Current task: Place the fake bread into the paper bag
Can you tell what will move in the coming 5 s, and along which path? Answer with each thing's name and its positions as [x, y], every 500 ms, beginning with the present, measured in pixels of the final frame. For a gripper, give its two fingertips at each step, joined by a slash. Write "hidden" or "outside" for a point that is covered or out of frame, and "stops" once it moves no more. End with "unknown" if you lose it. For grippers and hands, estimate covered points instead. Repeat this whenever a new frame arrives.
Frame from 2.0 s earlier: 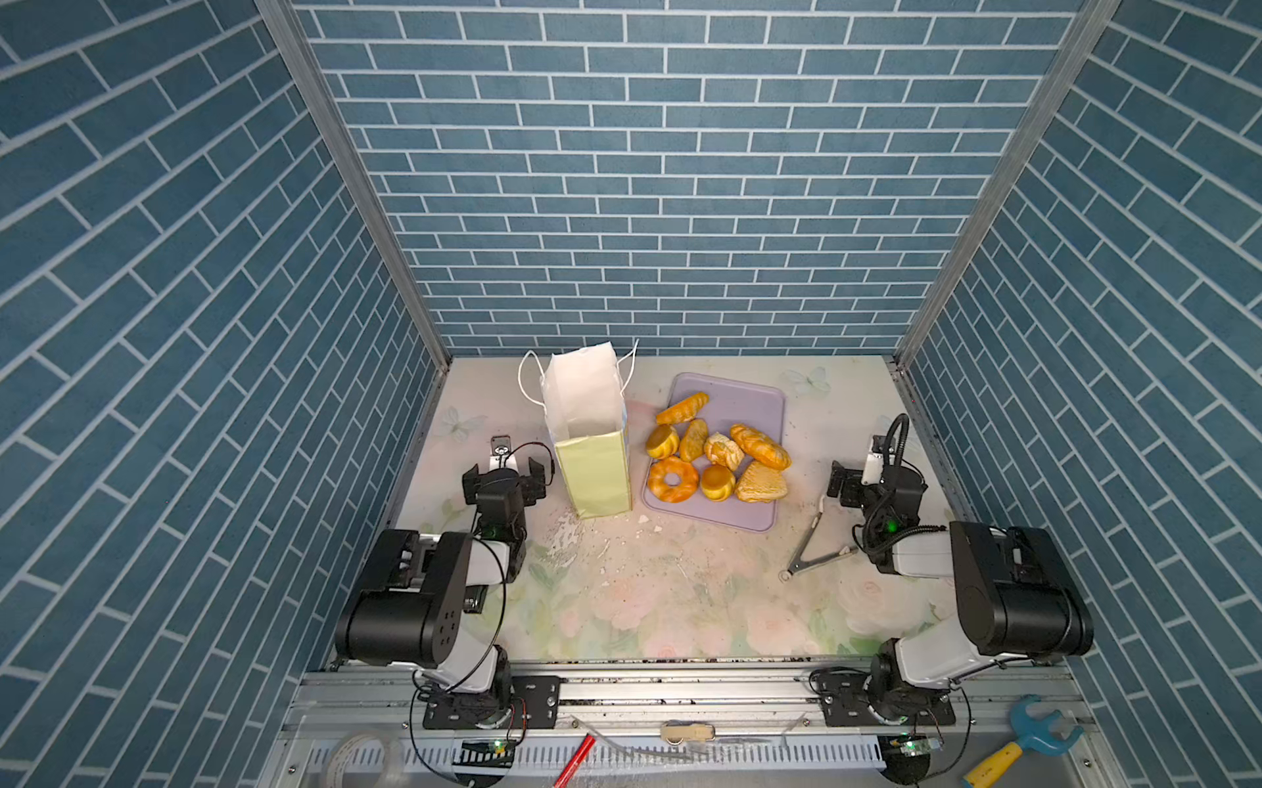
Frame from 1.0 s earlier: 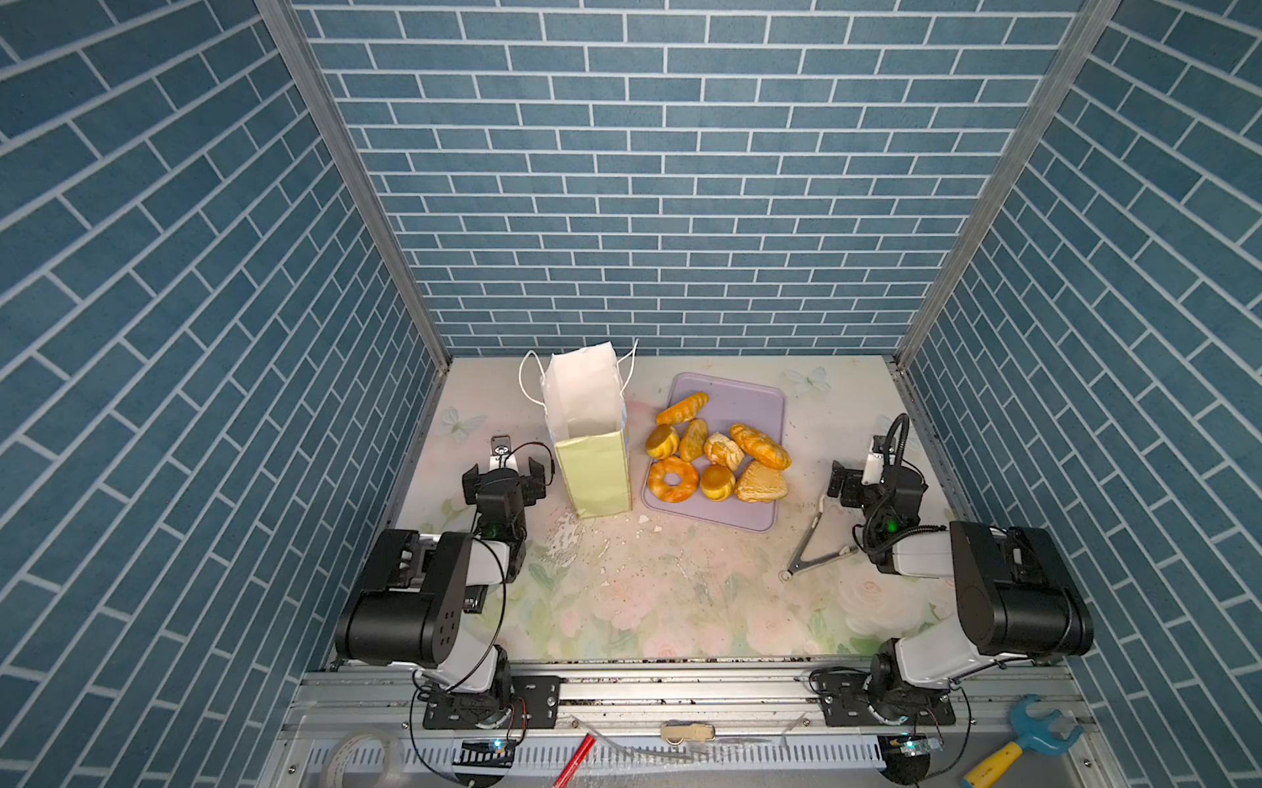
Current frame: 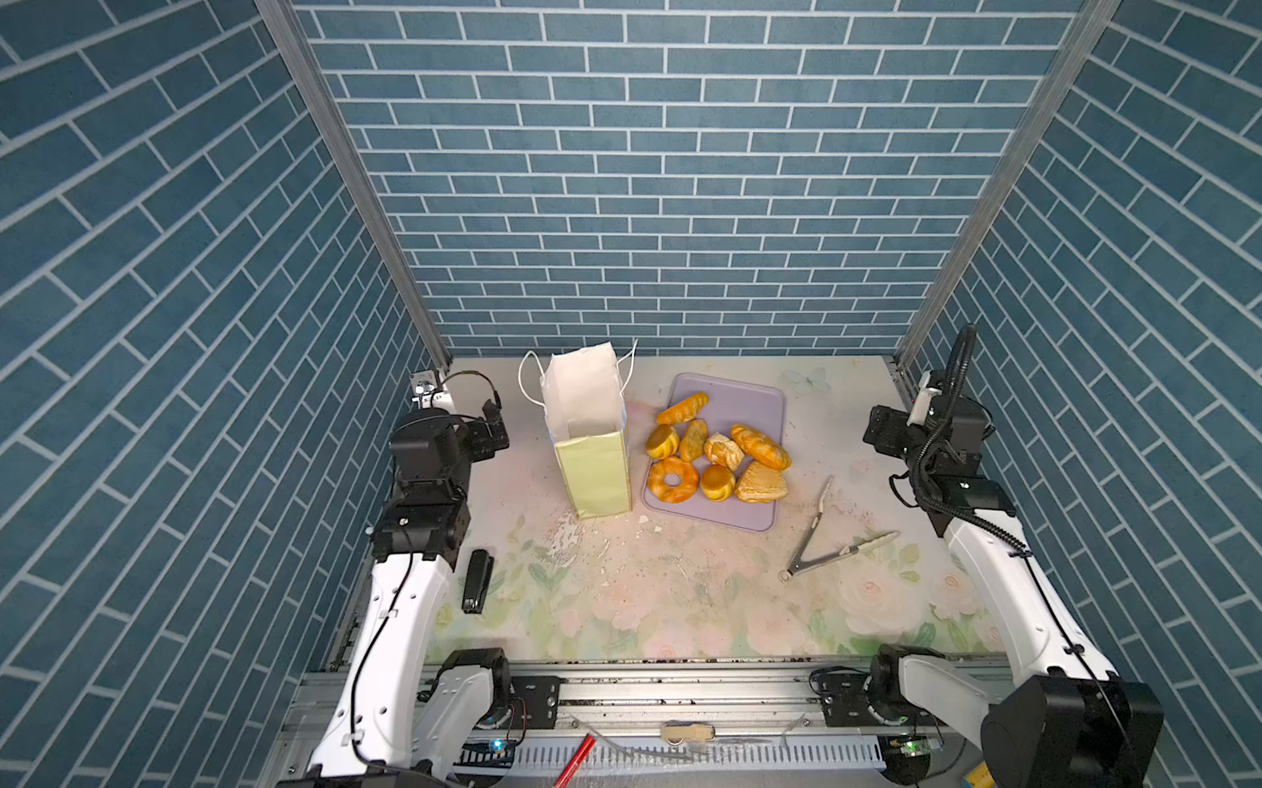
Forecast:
robot's left gripper: [428, 416]/[489, 403] [444, 402]/[504, 394] [491, 391]/[547, 386] [522, 399]/[546, 396] [524, 390]/[525, 390] [523, 388]/[531, 387] [500, 398]/[538, 392] [511, 396]/[555, 388] [502, 400]/[548, 395] [496, 432]/[538, 429] [499, 435]/[538, 432]
robot's right gripper: [873, 410]/[919, 422] [829, 414]/[872, 420] [787, 415]/[826, 416] [773, 416]/[807, 417] [771, 410]/[803, 411] [772, 409]/[804, 411] [779, 413]/[815, 418] [810, 470]/[846, 490] [814, 517]/[852, 545] [808, 532]/[847, 562] [805, 526]/[842, 556]

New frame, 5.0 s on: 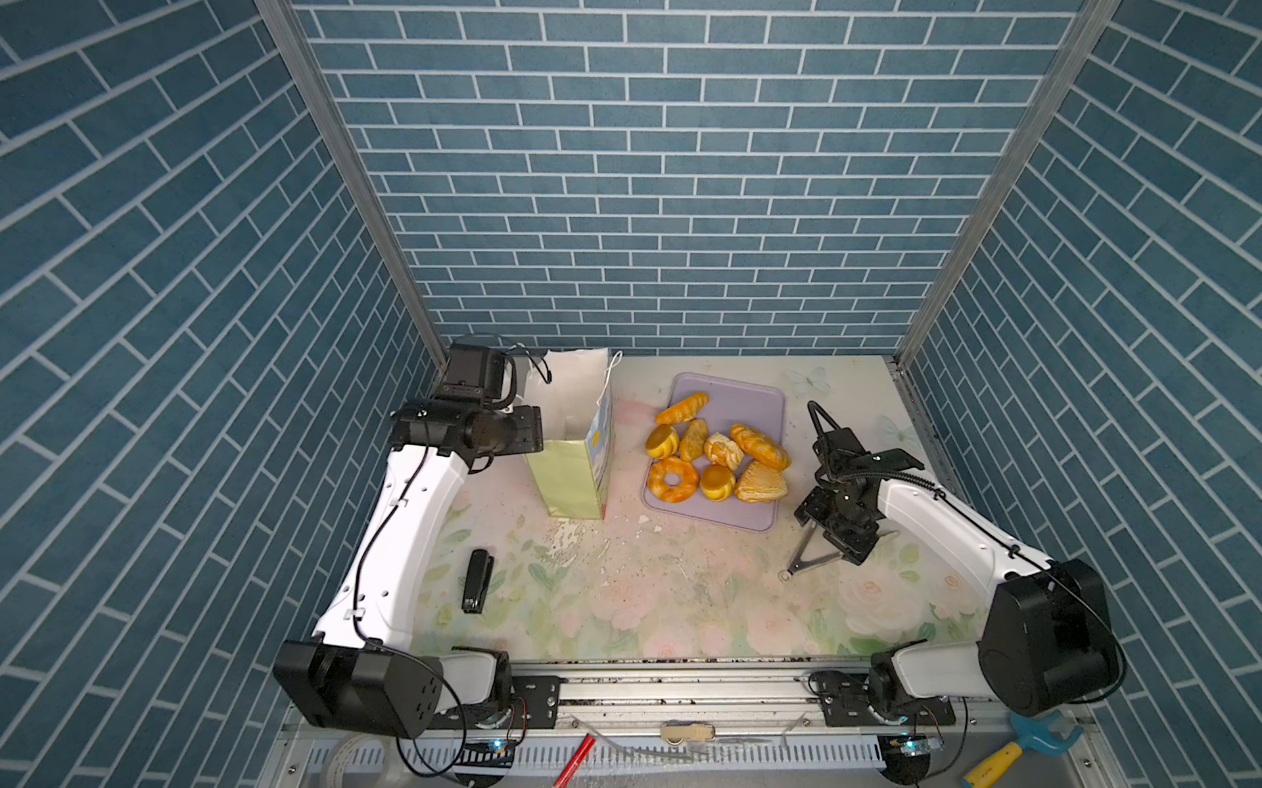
paper bag: [570, 433] [566, 431] [573, 438] [581, 453] [586, 463] stops
metal tongs with white tips: [826, 540] [826, 540] [826, 540] [826, 540] [826, 540] [826, 540] [826, 540] [828, 528] [832, 507] stops
robot's left gripper: [499, 435]/[538, 432] [516, 430]/[526, 429] [532, 433]/[532, 433] [545, 468]/[546, 467] [506, 450]/[547, 435] [505, 412]/[551, 407] [502, 401]/[550, 400] stops
robot's right gripper: [805, 526]/[842, 556] [802, 496]/[840, 522] [803, 491]/[843, 515] [803, 485]/[844, 507] [801, 490]/[848, 514] [814, 534]/[860, 566] [802, 528]/[844, 559] [812, 536]/[843, 554] [820, 510]/[849, 517] [820, 508]/[864, 516] [819, 513]/[857, 525]

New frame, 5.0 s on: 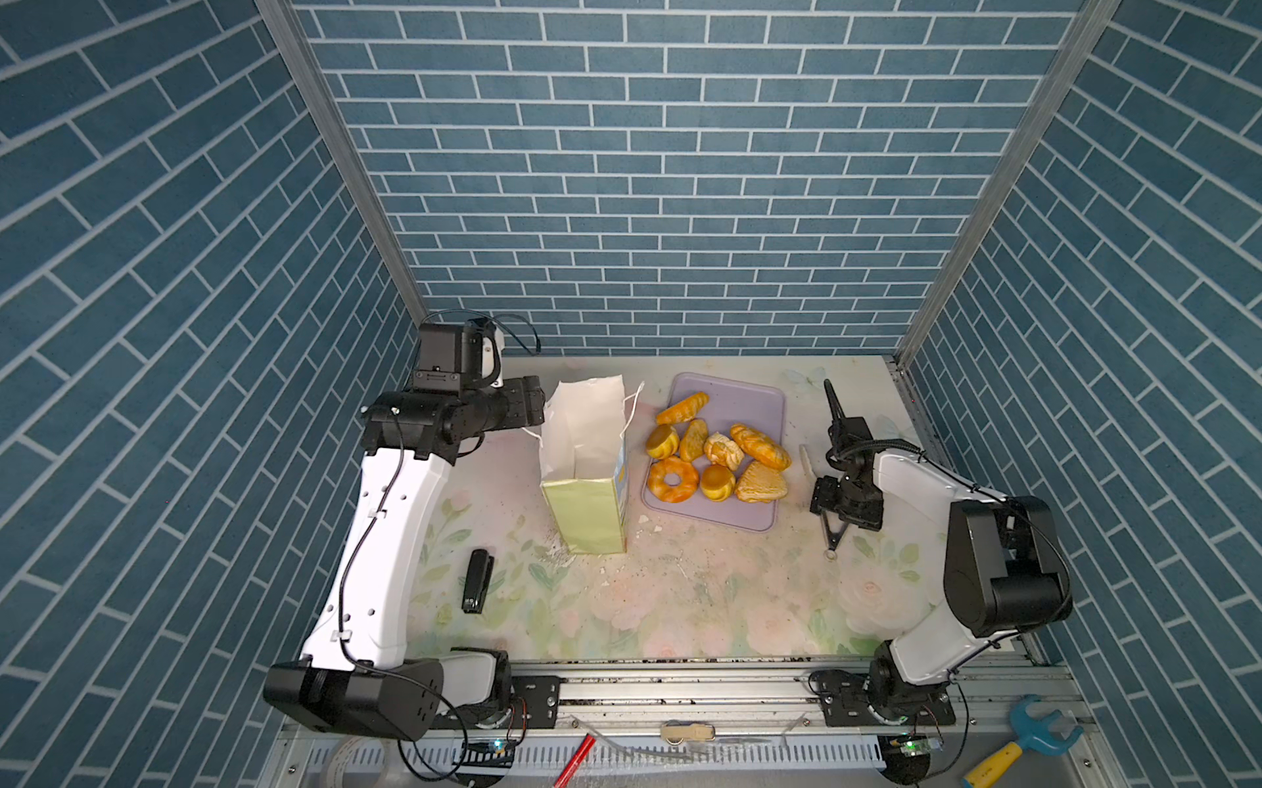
metal tongs with white tips: [834, 498] [830, 498] [834, 498] [857, 472] [837, 449] [792, 449] [771, 451] [777, 441] [771, 418] [745, 329] [666, 334]
long ridged bread loaf: [759, 447] [759, 447] [759, 447] [759, 447] [759, 447] [759, 447] [759, 447] [757, 437] [749, 408] [714, 304] [623, 307]
robot's right gripper: [819, 513]/[857, 525] [813, 513]/[848, 525] [818, 513]/[841, 521] [837, 491]/[863, 498] [847, 467]/[877, 471] [803, 460]/[830, 452] [784, 465]/[804, 454] [787, 455]/[798, 448] [785, 433]/[797, 426] [768, 363]/[782, 356] [680, 366]/[692, 359]

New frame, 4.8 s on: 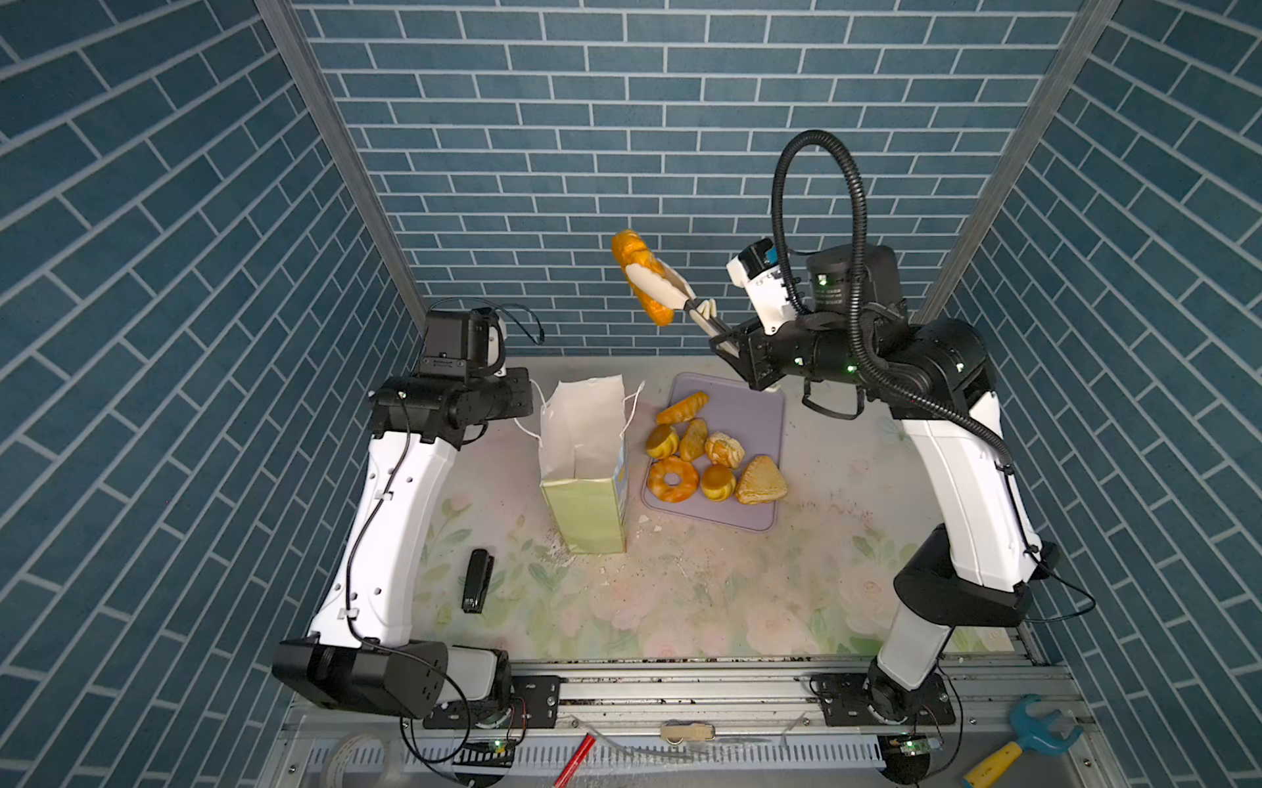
metal tongs with white tips: [688, 307] [620, 387] [622, 418] [629, 387] [723, 371] [764, 414] [749, 447] [740, 447] [741, 405] [743, 362] [661, 377]
long ridged bread loaf: [645, 276] [579, 370] [583, 406] [585, 460] [586, 475] stops
round swirled bread roll: [724, 451] [724, 451] [724, 451] [724, 451] [724, 451] [724, 451] [724, 451] [721, 442] [714, 390] [707, 338] [621, 357]
robot's left gripper: [508, 392]/[530, 390] [521, 414]/[524, 413] [525, 417]/[526, 417] stops
robot's right gripper: [711, 345]/[724, 338] [645, 416]/[656, 408] [651, 451]/[662, 445] [647, 425]/[669, 411] [727, 382]/[754, 371] [785, 450]/[811, 445] [757, 466]/[782, 460] [748, 470]/[768, 464] [761, 455]/[774, 451] [764, 398]/[778, 393] [686, 396]/[698, 387]

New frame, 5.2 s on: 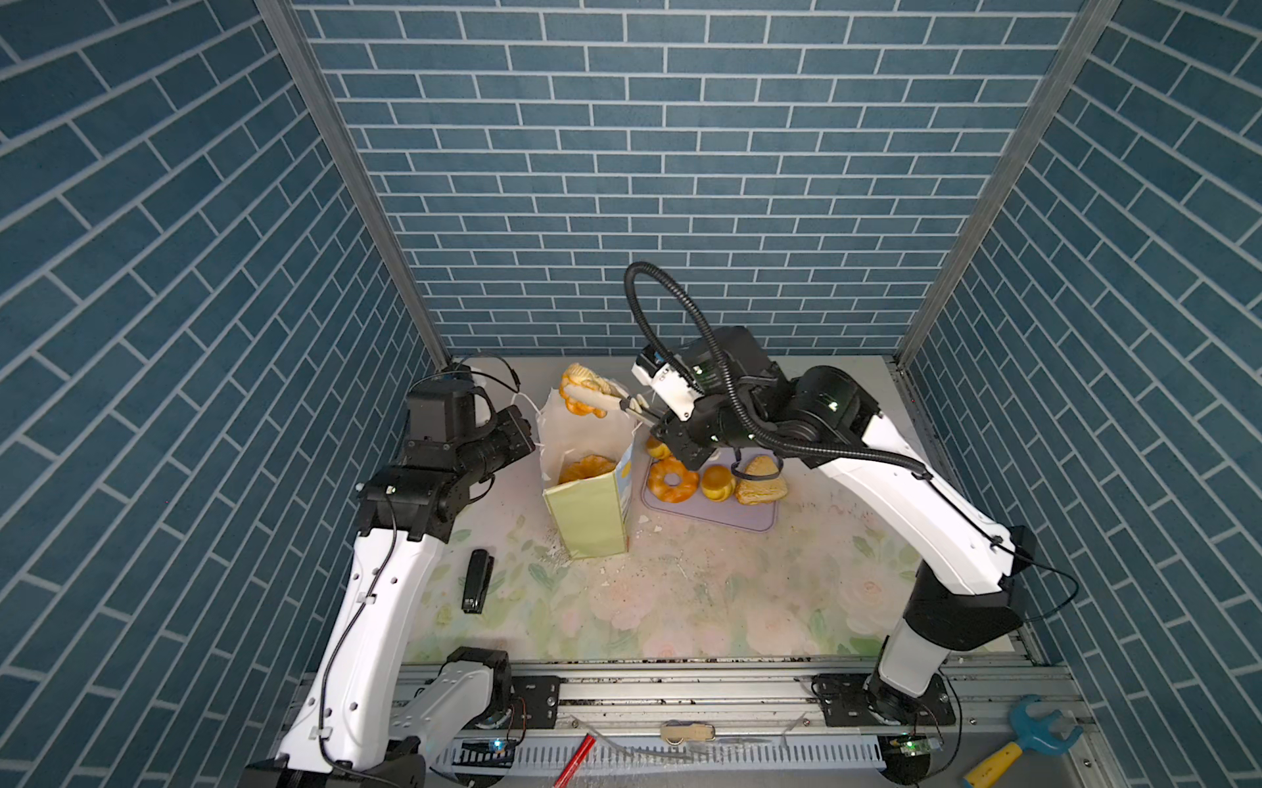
metal tongs with white tips: [625, 404] [620, 419] [648, 399] [785, 386] [793, 471] [773, 469] [783, 471] [783, 445] [777, 410] [769, 370] [663, 347]
round swirled bread roll: [584, 390] [590, 426] [599, 461] stops
triangular pastry: [761, 483] [761, 483] [761, 483] [761, 483] [761, 483] [761, 483] [763, 483] [756, 450] [747, 410] [730, 359] [613, 341]
robot's right gripper: [656, 431]/[667, 420] [647, 456]/[664, 436] [651, 421]/[672, 400] [795, 413]/[822, 403] [797, 487]/[825, 487] [772, 486]/[800, 489] [777, 491]/[794, 493] [778, 461]/[792, 463] [777, 433]/[789, 434] [776, 396]/[788, 397] [685, 380]/[696, 374]

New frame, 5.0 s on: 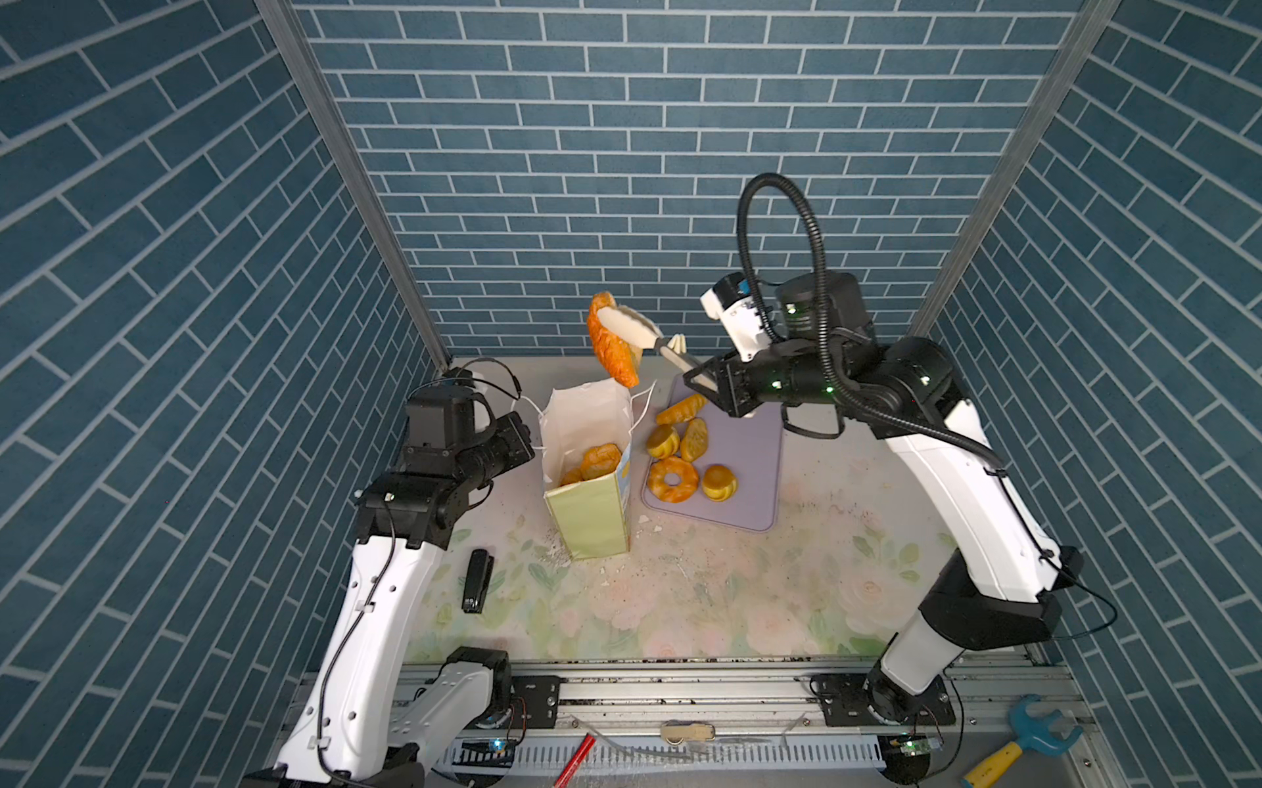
metal tongs with white tips: [663, 347] [626, 413] [627, 392] [722, 377] [776, 423] [754, 455] [734, 484] [743, 468] [758, 398] [693, 363] [629, 390]
triangular pastry: [613, 341] [596, 416] [590, 469] stops
small round yellow bun: [718, 481] [718, 481] [718, 481] [718, 481] [717, 481] [717, 481] [716, 479] [722, 459] [732, 373] [658, 332] [590, 361]
robot's left gripper: [528, 430]/[528, 430] [527, 430]/[527, 430] [527, 431]/[528, 431] [527, 433]/[527, 432] [527, 433]/[527, 433] [526, 434]/[527, 433] [524, 435]/[525, 435] [524, 435]/[525, 434] [513, 433]/[537, 424] [505, 413]/[536, 404] [522, 411]/[531, 409]
robot's right gripper: [685, 380]/[696, 374] [649, 441]/[662, 430] [648, 418]/[670, 401] [757, 384]/[785, 376] [780, 467]/[806, 465] [755, 490]/[782, 488] [739, 500]/[757, 496] [746, 489]/[761, 486] [777, 419]/[793, 417] [714, 384]/[727, 377] [645, 439]/[657, 427]

